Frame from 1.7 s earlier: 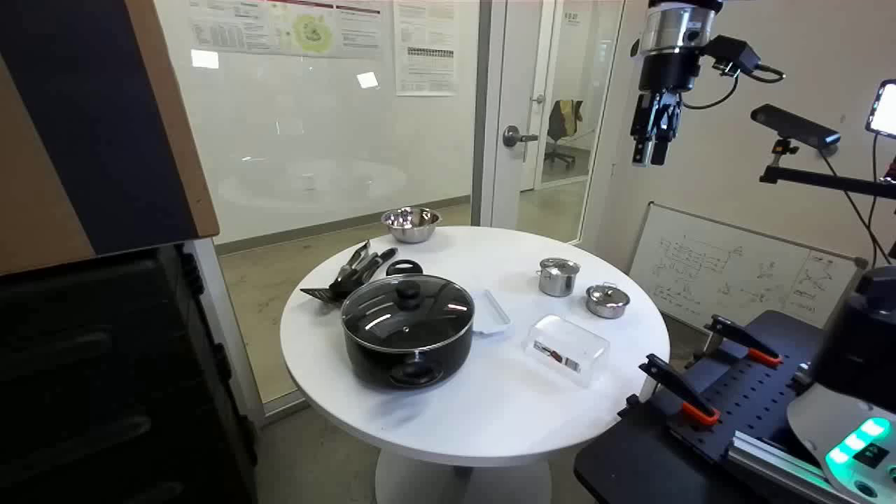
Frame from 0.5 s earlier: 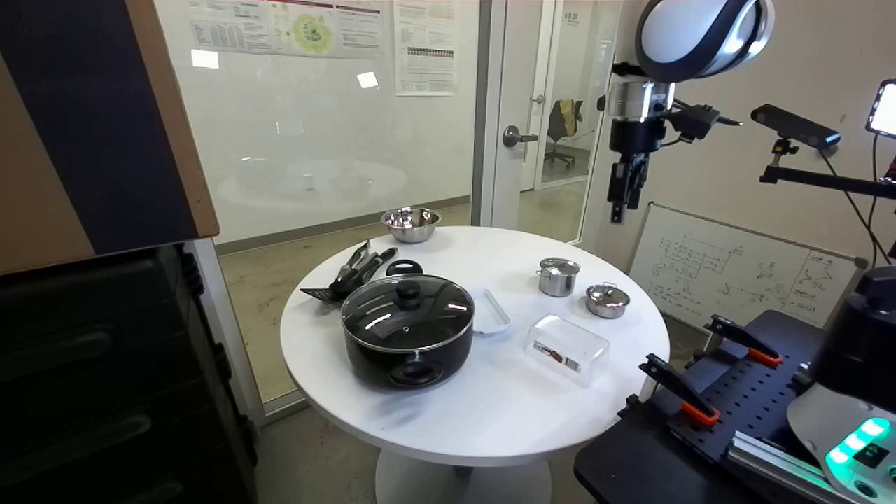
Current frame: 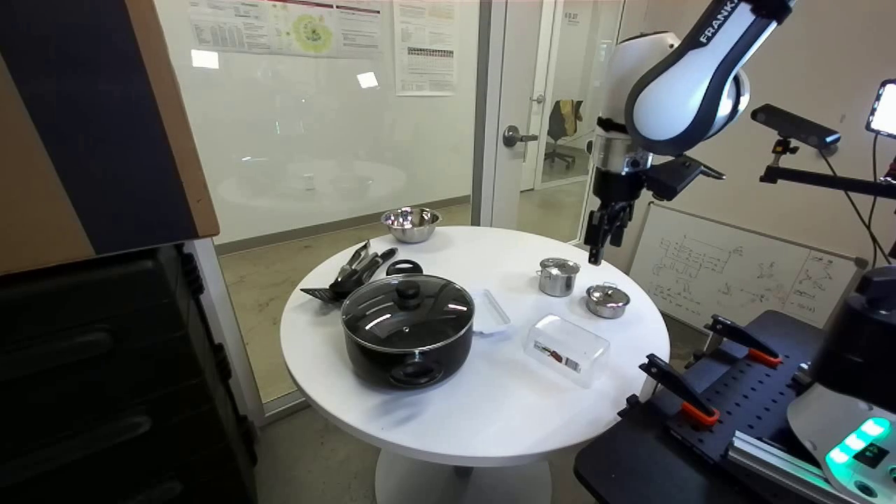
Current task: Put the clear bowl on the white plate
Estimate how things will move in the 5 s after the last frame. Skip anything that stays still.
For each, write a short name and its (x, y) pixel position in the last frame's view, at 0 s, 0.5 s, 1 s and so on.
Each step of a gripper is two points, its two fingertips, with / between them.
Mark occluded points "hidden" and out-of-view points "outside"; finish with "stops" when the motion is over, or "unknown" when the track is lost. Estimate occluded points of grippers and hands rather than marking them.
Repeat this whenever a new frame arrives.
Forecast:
clear plastic rectangular bowl: (567, 349) (567, 349) (567, 349) (567, 349) (567, 349) (567, 349) (569, 348) (566, 340) (560, 327) (552, 314) (534, 301)
gripper: (613, 245)/(593, 263) (614, 253)/(595, 272) (605, 280)/(591, 303) (608, 307)/(595, 331) (595, 312)/(579, 337) (582, 317)/(564, 342) (581, 323)/(560, 348) (578, 331)/(558, 354) (573, 324)/(552, 346) (570, 298)/(545, 315) (551, 292)/(523, 304)

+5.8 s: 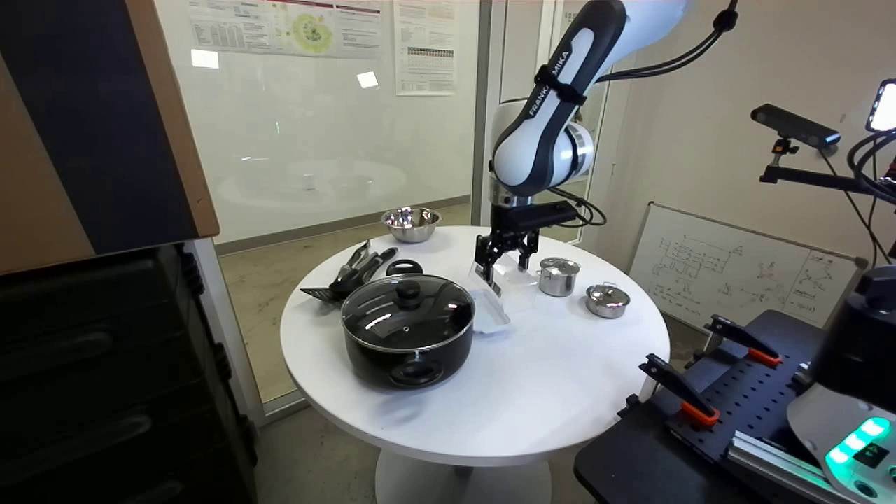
clear plastic rectangular bowl: (504, 281) (500, 288) (496, 294) (487, 291) (486, 287) (485, 293) (484, 295) (484, 295) (483, 299) stops
gripper: (520, 272)/(491, 281) (519, 275)/(489, 283) (516, 287)/(484, 294) (502, 281)/(469, 285) (503, 279)/(470, 282) (503, 283)/(471, 289) (500, 287)/(468, 292) (503, 285)/(470, 291) (501, 289)/(469, 297) stops

